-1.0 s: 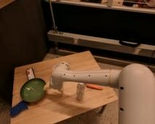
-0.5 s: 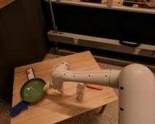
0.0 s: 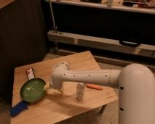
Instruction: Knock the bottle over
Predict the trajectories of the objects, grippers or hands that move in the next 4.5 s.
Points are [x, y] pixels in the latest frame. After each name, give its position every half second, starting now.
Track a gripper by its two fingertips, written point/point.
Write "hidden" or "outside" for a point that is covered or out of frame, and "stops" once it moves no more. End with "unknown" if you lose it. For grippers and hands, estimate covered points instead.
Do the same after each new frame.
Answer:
robot's right gripper: [60, 92]/[44, 89] [60, 92]/[44, 89] [59, 91]/[44, 89] [53, 84]/[47, 84] [56, 77]/[55, 77] [72, 83]/[71, 83] [89, 97]/[88, 96] [88, 98]/[88, 97] [79, 90]/[78, 89] [79, 82]/[78, 82]

